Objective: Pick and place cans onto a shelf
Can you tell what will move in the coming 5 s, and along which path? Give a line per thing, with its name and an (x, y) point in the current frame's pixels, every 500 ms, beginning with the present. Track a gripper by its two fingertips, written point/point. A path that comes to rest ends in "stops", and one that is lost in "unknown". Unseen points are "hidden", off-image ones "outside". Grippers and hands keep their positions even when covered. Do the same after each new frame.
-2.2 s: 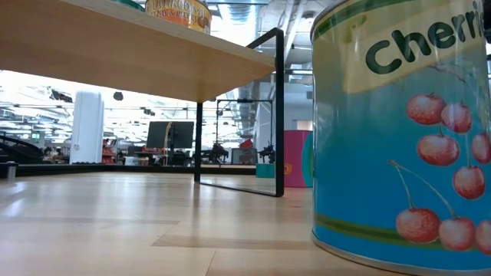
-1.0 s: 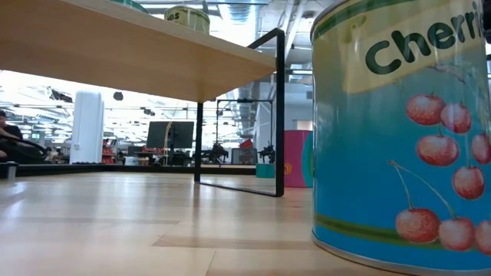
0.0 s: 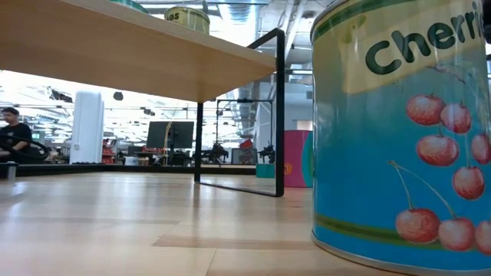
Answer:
right gripper: outside outside outside outside outside (295, 80)/(303, 79) (288, 125)/(297, 123) (284, 140)/(292, 138) (285, 152)/(293, 151) (281, 163)/(290, 162) (278, 168)/(286, 167)

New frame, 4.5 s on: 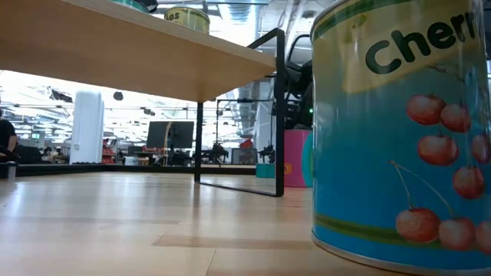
short teal can: (266, 170) (267, 170) (267, 135) (266, 92) (265, 48) (265, 43) (265, 48) (265, 53) (265, 52) (265, 51) hidden
right gripper: (281, 163)/(290, 162) (278, 168)/(286, 167) (275, 137)/(278, 133) (273, 96)/(269, 90) (271, 56)/(260, 47) (272, 50)/(262, 41) (275, 54)/(266, 45) (278, 57)/(270, 49) (278, 57)/(270, 48) (280, 48)/(270, 32) outside

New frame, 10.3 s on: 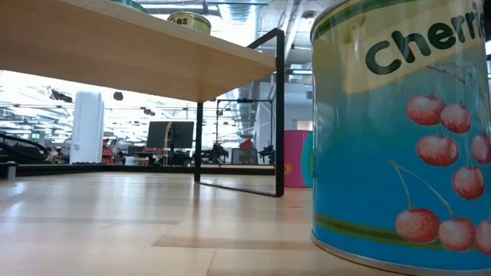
red-orange and white can: hidden hidden hidden hidden hidden (328, 15) (268, 7) (212, 12) (207, 25) (208, 29) (208, 29)

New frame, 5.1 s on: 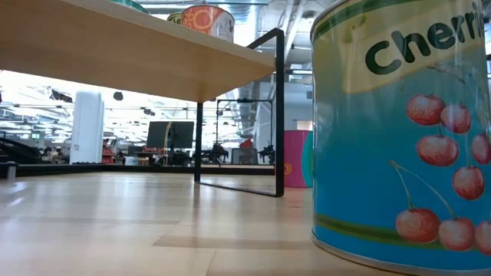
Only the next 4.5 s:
red-orange and white can: (208, 29) (208, 29) (208, 29) (208, 29) (208, 29) (208, 30) (208, 26) (206, 12) (125, 1) hidden
left gripper: outside outside outside outside (198, 2)/(205, 8) (196, 9)/(204, 14) (193, 16)/(204, 20) outside outside outside

